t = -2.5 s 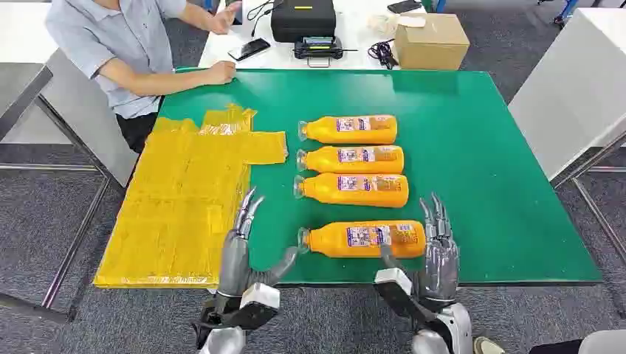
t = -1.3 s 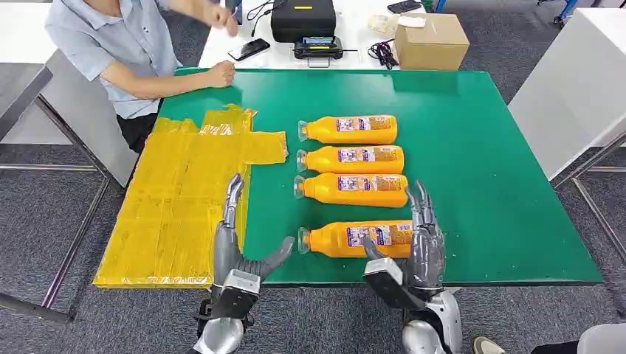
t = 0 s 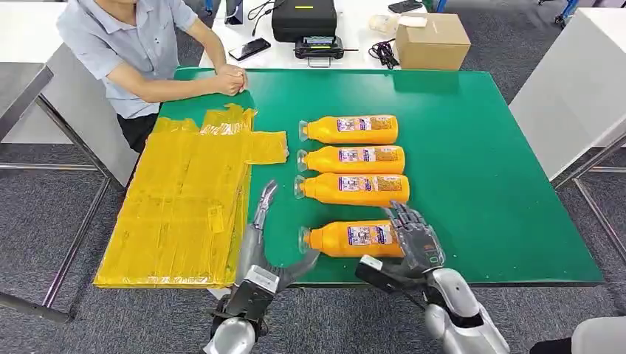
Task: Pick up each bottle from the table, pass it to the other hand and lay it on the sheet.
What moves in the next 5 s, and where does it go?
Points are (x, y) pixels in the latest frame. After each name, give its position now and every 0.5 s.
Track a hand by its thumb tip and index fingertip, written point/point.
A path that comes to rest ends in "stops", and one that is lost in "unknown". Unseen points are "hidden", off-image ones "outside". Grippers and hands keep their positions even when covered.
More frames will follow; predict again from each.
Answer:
orange detergent bottle: (365, 239) (363, 241) (362, 243) (363, 240) (364, 241) (353, 242) (369, 215) (368, 201) (338, 211) (306, 228) (294, 232)
left robot hand: (317, 251)/(275, 182) (322, 255)/(283, 183) (327, 258)/(291, 185) (330, 257)/(295, 182) (335, 257)/(302, 179) (321, 244)/(272, 174) (297, 261)/(264, 201) (296, 286)/(281, 227) (307, 286)/(292, 235) (312, 264)/(278, 216) (312, 257)/(283, 190)
right robot hand: (377, 262)/(384, 208) (373, 258)/(385, 208) (370, 253)/(385, 207) (377, 250)/(387, 206) (383, 251)/(396, 218) (377, 255)/(379, 221) (391, 247)/(402, 205) (383, 243)/(401, 199) (355, 249)/(371, 205) (332, 266)/(336, 216) (322, 270)/(326, 219)
human hand on the left: (238, 77)/(241, 86) (239, 78)/(241, 87) (240, 78)/(242, 87) (241, 77)/(243, 86) (244, 73)/(246, 81) (244, 72)/(246, 81) (241, 71)/(243, 81) (241, 70)/(243, 80) (241, 67)/(243, 78) stops

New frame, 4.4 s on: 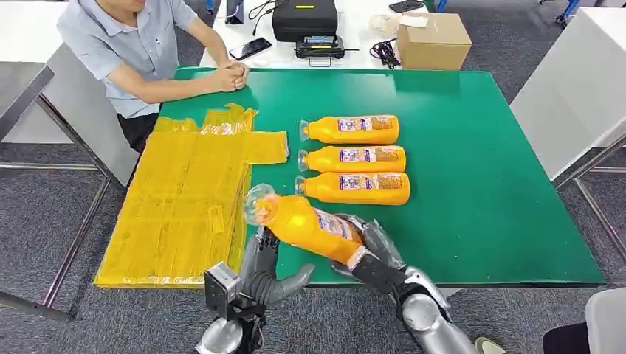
orange detergent bottle: (309, 227) (295, 232) (289, 231) (284, 227) (281, 223) (256, 211) (232, 199) (220, 197) (215, 197) (211, 193) (208, 203)
left robot hand: (312, 266)/(277, 223) (313, 257)/(283, 191) (310, 254)/(283, 188) (306, 244)/(293, 199) (303, 238)/(289, 199) (277, 227)/(270, 188) (250, 217)/(252, 177) (240, 217)/(243, 176) (237, 220)/(239, 178) stops
right robot hand: (334, 265)/(338, 215) (324, 270)/(328, 219) (317, 268)/(322, 219) (307, 276)/(305, 214) (302, 281)/(306, 208) (303, 275)/(308, 206) (304, 270)/(309, 204) (303, 267)/(309, 203) stops
second person's hand with red bracelet: outside outside outside outside outside outside (585, 104)/(564, 119) (563, 115)/(542, 131) (540, 130)/(520, 146) (520, 145)/(501, 160) (582, 102)/(561, 117)

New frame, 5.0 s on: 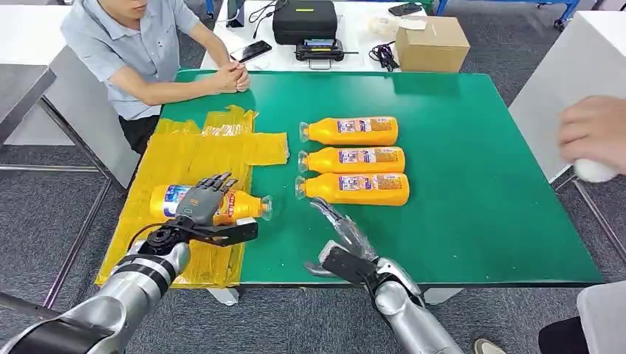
orange detergent bottle: (208, 203) (209, 199) (209, 199) (209, 199) (208, 199) (208, 199) (201, 155) (213, 112) stops
orange detergent bottle: (354, 189) (354, 189) (356, 196) (358, 203) (360, 210) (366, 220) (366, 220) (366, 213) (366, 215) (373, 205) (374, 205)
left robot hand: (235, 224)/(237, 180) (238, 230)/(250, 183) (260, 231)/(252, 179) (281, 232)/(254, 176) (303, 233)/(256, 172) (306, 236)/(258, 172) (311, 241)/(265, 177) (321, 244)/(278, 177) (327, 246)/(288, 175) stops
right robot hand: (305, 264)/(312, 201) (309, 267)/(315, 203) (330, 258)/(336, 199) (351, 249)/(357, 194) (372, 241)/(379, 189) (373, 245)/(379, 192) (375, 247)/(386, 199) (377, 231)/(388, 182) (379, 226)/(386, 185) (391, 227)/(400, 195) (393, 227)/(401, 195)
human hand on the left: (238, 66)/(242, 78) (238, 66)/(242, 78) (265, 110)/(265, 126) (292, 155)/(289, 173) (319, 199)/(312, 221) (309, 196)/(307, 217) (238, 147)/(241, 162) (248, 99)/(256, 114) (254, 150)/(253, 158) stops
human hand on the right: (242, 64)/(246, 85) (242, 64)/(246, 85) (229, 79)/(237, 97) (217, 95)/(228, 109) (204, 111)/(219, 120) (199, 116)/(217, 122) (189, 102)/(207, 111) (191, 33)/(203, 25) (186, 24)/(197, 14) (176, 49)/(182, 60) (174, 39)/(160, 27)

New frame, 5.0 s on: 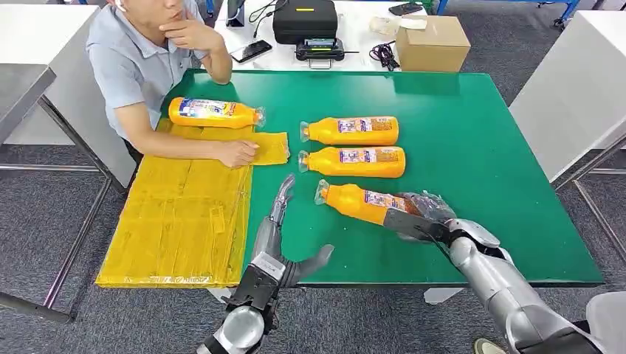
orange detergent bottle: (374, 205) (333, 203) (311, 198) (304, 198) (298, 200) (291, 202) (285, 203) (285, 203) (288, 203) (294, 204) (296, 206)
left robot hand: (332, 246)/(292, 175) (316, 236)/(285, 197) (311, 232)/(289, 208) (314, 232)/(291, 207) (310, 229)/(285, 201) (298, 223)/(275, 195) (288, 218)/(266, 190) (289, 217)/(266, 189) (294, 218)/(267, 189) (302, 221)/(270, 190) (304, 223)/(271, 191)
right robot hand: (393, 227)/(401, 195) (356, 239)/(365, 195) (333, 241)/(345, 192) (325, 240)/(339, 191) (319, 243)/(332, 194) (311, 246)/(322, 196) (304, 249)/(315, 199) (302, 249)/(314, 199) (300, 252)/(314, 200) (305, 254)/(317, 195) (312, 251)/(321, 187)
human hand on the right: (174, 39)/(160, 27) (165, 34)/(152, 18) (163, 31)/(152, 13) (163, 31)/(153, 13) (162, 34)/(151, 16) (160, 38)/(149, 20) stops

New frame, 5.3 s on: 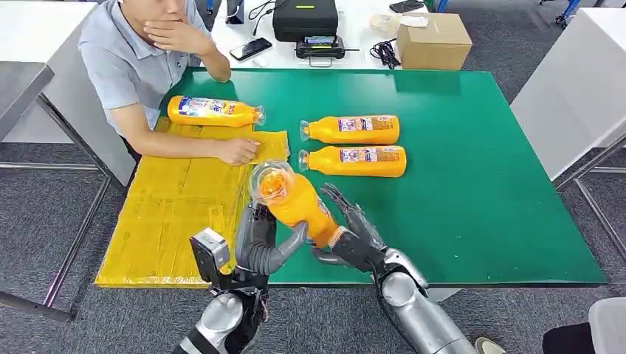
orange detergent bottle: (296, 206) (287, 201) (259, 194) (224, 185) (216, 191) (215, 200) (214, 209) stops
left robot hand: (304, 224)/(271, 191) (304, 225)/(287, 177) (280, 219)/(277, 173) (251, 204)/(245, 162) (245, 208)/(240, 168) (244, 217)/(241, 178) (243, 227)/(243, 188) stops
right robot hand: (313, 251)/(322, 188) (320, 249)/(336, 183) (327, 242)/(343, 178) (323, 237)/(340, 173) (322, 236)/(338, 171) stops
human hand on the left: (258, 144)/(254, 154) (258, 139)/(255, 149) (256, 128)/(254, 137) stops
second person's hand with red bracelet: outside outside outside (624, 144)/(616, 153) (610, 149)/(597, 157) (593, 154)/(573, 163) (575, 160)/(550, 168) outside outside outside outside

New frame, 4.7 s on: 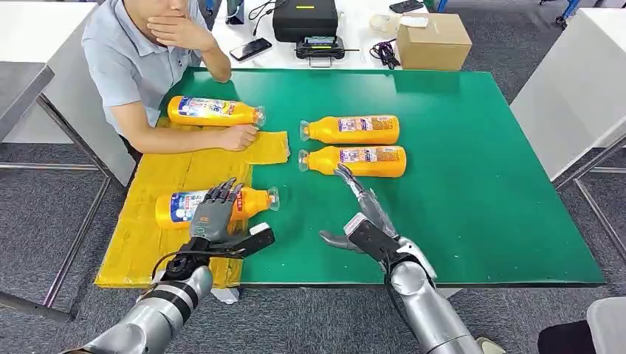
orange detergent bottle: (214, 206) (214, 206) (214, 206) (215, 206) (216, 206) (215, 205) (215, 205) (214, 202) (208, 150) (206, 140) (206, 140)
orange detergent bottle: (353, 160) (353, 160) (353, 160) (355, 174) (358, 198) (358, 221) stops
left robot hand: (241, 229)/(242, 184) (241, 229)/(242, 184) (226, 183)/(191, 135) (216, 165)/(161, 128) (210, 163)/(145, 148) (238, 180)/(176, 139) (301, 219)/(253, 155) (309, 225)/(262, 157) (320, 234)/(277, 164) (325, 236)/(282, 165) (327, 237)/(284, 164)
right robot hand: (320, 233)/(335, 167) (320, 232)/(335, 167) (318, 237)/(332, 173) (320, 239)/(334, 176) (324, 239)/(338, 178) (352, 238)/(373, 181) (376, 249)/(385, 198) (381, 256)/(388, 203) (388, 255)/(395, 203) (385, 251)/(392, 200) (381, 250)/(389, 199)
human hand on the left: (256, 128)/(254, 137) (256, 128)/(254, 137) (256, 128)/(254, 137) (271, 146)/(269, 157) (297, 175)/(293, 192) (315, 204)/(309, 225) (311, 195)/(305, 216) (221, 191)/(226, 209) (216, 139)/(218, 154) (184, 81)/(184, 92) (191, 63)/(192, 71)
human hand on the right: (159, 37)/(150, 18) (159, 37)/(150, 18) (159, 36)/(148, 17) (164, 36)/(154, 17) (172, 36)/(163, 17) (177, 35)/(169, 17) (175, 37)/(166, 19) (166, 27)/(155, 8) (164, 25)/(153, 5) (163, 24)/(152, 4) (161, 21)/(149, 2)

